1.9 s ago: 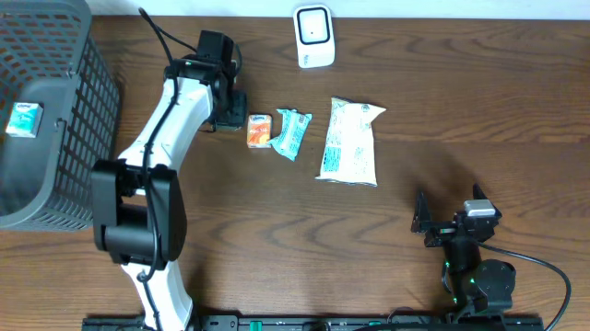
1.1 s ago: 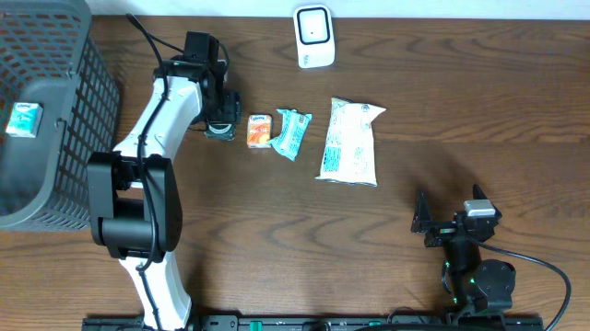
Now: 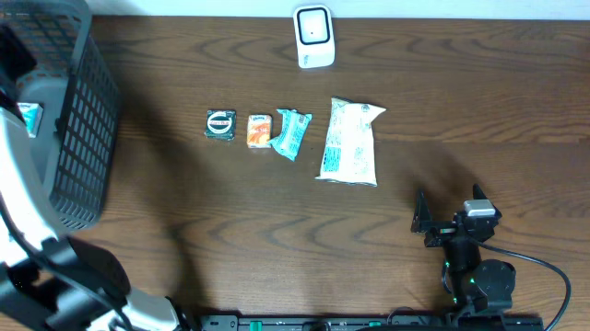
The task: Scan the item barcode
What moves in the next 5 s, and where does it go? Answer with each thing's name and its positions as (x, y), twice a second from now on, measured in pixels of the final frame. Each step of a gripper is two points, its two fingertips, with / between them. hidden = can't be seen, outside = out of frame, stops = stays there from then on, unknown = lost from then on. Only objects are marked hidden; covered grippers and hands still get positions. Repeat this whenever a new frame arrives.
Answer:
small teal tissue pack: (24, 120) hidden hidden hidden hidden (46, 46) (111, 85) (219, 150) (244, 157) (260, 165) (263, 166)
robot's left gripper: outside/(11, 47) (7, 102)/(47, 100) (14, 119)/(50, 119) (15, 128)/(33, 126) (15, 121)/(18, 120) outside (163, 108)/(166, 106) (219, 149)/(223, 147) (242, 160)/(248, 152) (245, 160)/(267, 138) (182, 143)/(217, 121)

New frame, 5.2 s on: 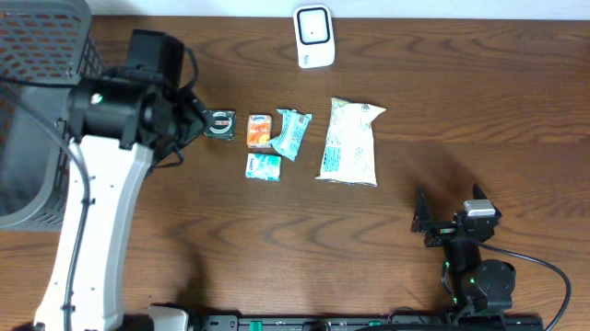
robot's left gripper: (148, 156)/(193, 123) (138, 171)/(182, 134) stops
robot's right gripper: (419, 190)/(470, 185) (420, 189)/(470, 185) (402, 203)/(420, 184) (452, 188)/(475, 158) (388, 106)/(432, 103) (357, 112)/(361, 112) (358, 151)/(358, 151) (365, 176)/(365, 176) (363, 98)/(363, 98) (359, 121)/(359, 121) (362, 118)/(370, 117)

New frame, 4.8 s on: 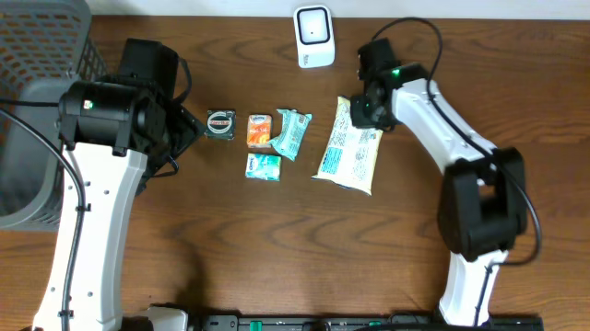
robot's right gripper: (363, 119)/(369, 118) (346, 152)/(352, 152) (367, 182)/(373, 182) (354, 112)/(366, 112) (349, 126)/(367, 125) (334, 144)/(353, 141) (358, 179)/(383, 176) (356, 121)/(401, 120) (350, 130)/(385, 131) (347, 149)/(353, 149) (344, 122)/(344, 122)

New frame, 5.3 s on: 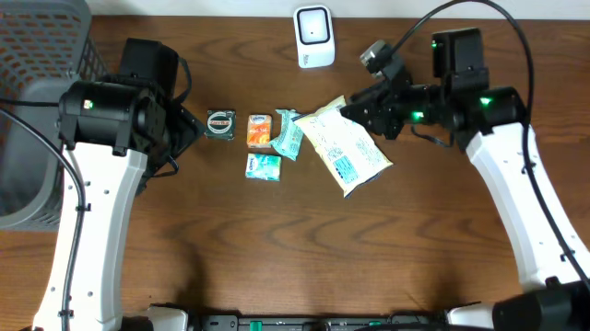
robot's right gripper: (342, 112)/(351, 101) (345, 124)/(379, 112) (342, 149)/(355, 147) (336, 135)/(336, 135) (353, 115)/(359, 111) (326, 152)/(327, 152) (367, 158)/(372, 159) (349, 122)/(359, 124) (317, 145)/(336, 140) (364, 181)/(379, 177) (357, 132)/(378, 130)

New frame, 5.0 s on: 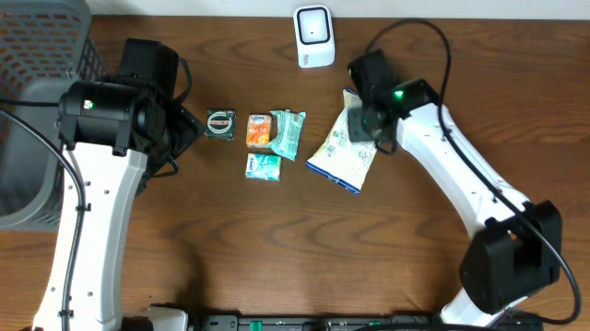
large white and yellow snack bag: (350, 143) (351, 144) (351, 145) (351, 145) (347, 146) (332, 149) (336, 153) (344, 156) (346, 158) (331, 160) (333, 122)
robot's right gripper: (353, 125)/(372, 124) (325, 143)/(343, 141) (334, 154)/(358, 150) (362, 120)/(402, 122) (341, 134)/(373, 140) (332, 142)/(333, 142) (365, 123)/(365, 123) (342, 147)/(371, 148) (339, 148)/(375, 149) (328, 157)/(329, 157) (341, 98)/(342, 98)

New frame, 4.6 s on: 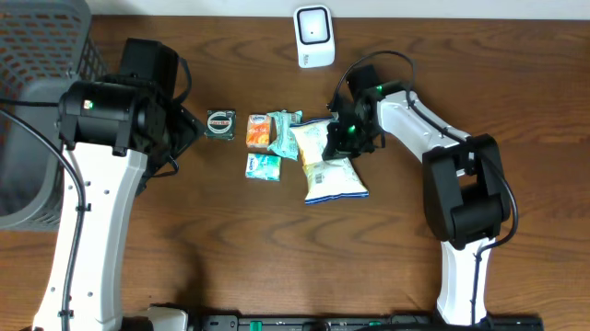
large white and yellow snack bag: (329, 160) (333, 116) (337, 72) (332, 72) (357, 92) (392, 120) (346, 143) (347, 153) (349, 163) (350, 171) (347, 168)
robot's right gripper: (326, 158)/(326, 158) (343, 87)/(343, 87) (337, 63)/(337, 63) (331, 67)/(331, 67) (359, 88)/(360, 88) (401, 118)/(402, 118) (329, 175)/(358, 150) (323, 133)/(345, 122) (358, 165)/(358, 165) (355, 161)/(355, 161) (344, 148)/(344, 148)

